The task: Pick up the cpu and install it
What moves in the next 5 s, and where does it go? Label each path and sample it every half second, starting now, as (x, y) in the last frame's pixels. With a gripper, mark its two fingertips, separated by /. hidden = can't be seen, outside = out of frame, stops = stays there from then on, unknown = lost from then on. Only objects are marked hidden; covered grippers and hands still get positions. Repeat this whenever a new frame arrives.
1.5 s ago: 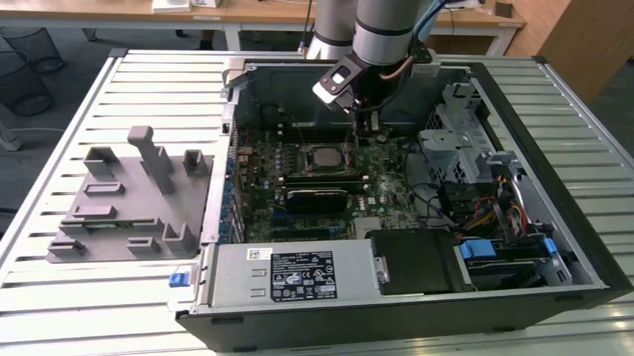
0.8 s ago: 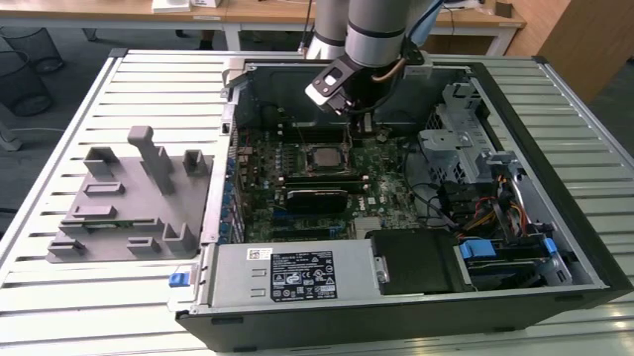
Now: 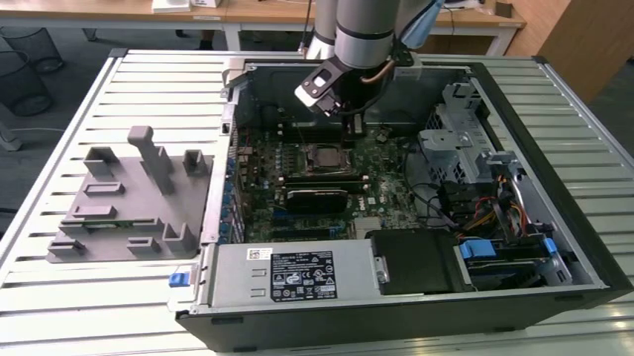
metal CPU socket lever: (343, 135) (339, 136) (335, 137) (332, 139) (330, 141) (328, 142) stops
gripper: (345, 151)/(345, 151) (337, 152)/(337, 152) (332, 153)/(332, 153) (327, 153)/(327, 153) (323, 154)/(323, 154) (319, 155)/(319, 155) (317, 157)/(317, 157) stops

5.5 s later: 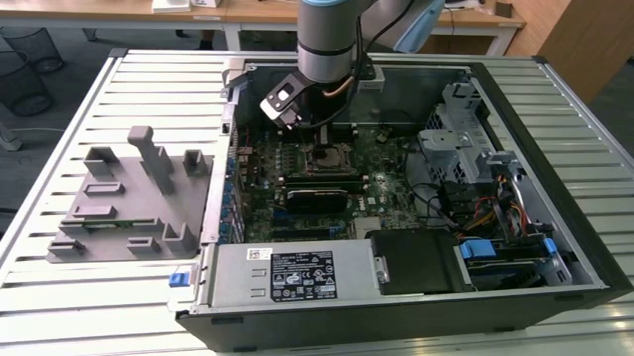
gripper: (318, 159)/(318, 159) (318, 158)/(318, 158) (318, 158)/(318, 158) (319, 159)/(319, 158) (322, 159)/(322, 158) (324, 159)/(324, 158) (326, 159)/(326, 158) (327, 158)/(327, 158) (327, 157)/(327, 157) (327, 155)/(327, 154) (328, 150)/(328, 150)

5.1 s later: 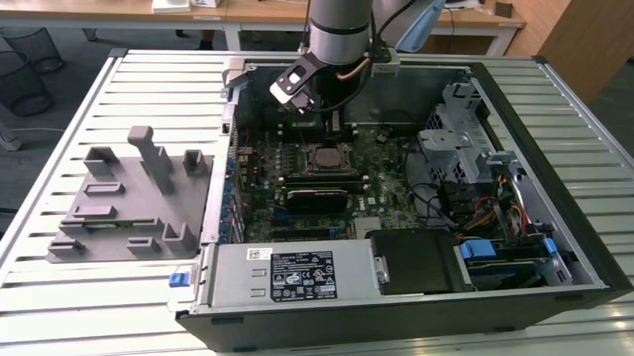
gripper: (328, 149)/(328, 149) (328, 145)/(328, 145) (329, 141)/(329, 141) (329, 137)/(329, 137) stops

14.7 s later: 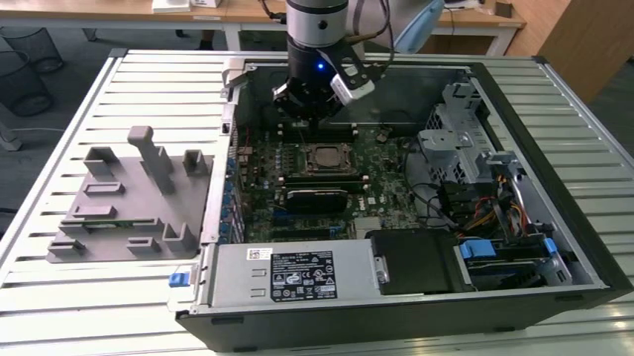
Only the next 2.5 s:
gripper: (311, 138)/(310, 138) (304, 138)/(304, 138) (299, 138)/(299, 138) (295, 138)/(295, 138) (291, 136)/(290, 136) (289, 133)/(288, 133)

